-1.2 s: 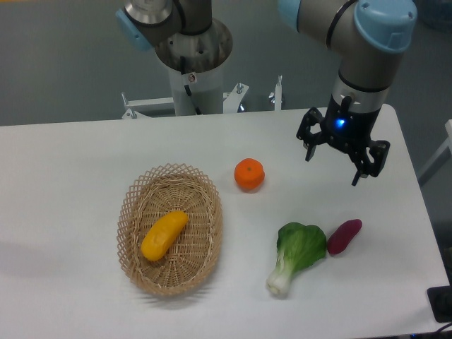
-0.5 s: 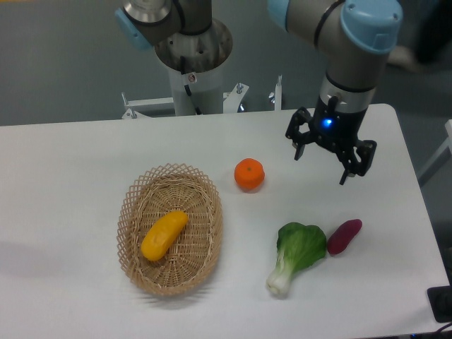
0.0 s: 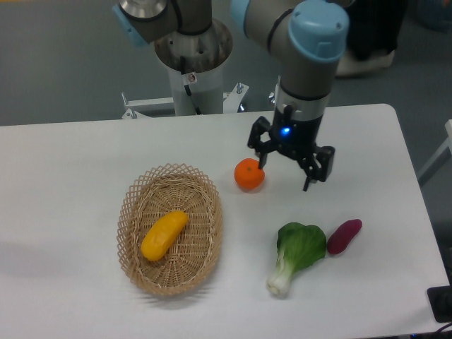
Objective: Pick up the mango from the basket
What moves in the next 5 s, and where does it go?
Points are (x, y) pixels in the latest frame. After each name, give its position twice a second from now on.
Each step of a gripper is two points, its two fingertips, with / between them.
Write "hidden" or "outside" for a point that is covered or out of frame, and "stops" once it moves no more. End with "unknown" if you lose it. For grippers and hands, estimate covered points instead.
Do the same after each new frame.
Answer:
yellow mango: (164, 235) (164, 235) (164, 235) (164, 235) (164, 235) (164, 235) (168, 237) (174, 238) (179, 240) (240, 226) (303, 207)
gripper: (304, 188)/(263, 168) (251, 208)/(211, 191) (196, 226)/(160, 210) (185, 237)/(152, 220) (181, 239)/(149, 222) (181, 243)/(150, 226) (175, 243)/(156, 232) (172, 242)/(157, 234) (189, 244)/(172, 236) (245, 231)/(226, 222) (318, 211)/(298, 200)

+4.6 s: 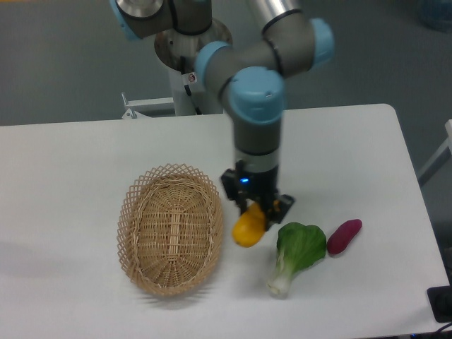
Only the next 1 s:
yellow mango: (254, 222) (316, 202) (336, 192)
gripper: (263, 226)/(245, 216) (328, 207)/(309, 196) (356, 195)/(337, 184)

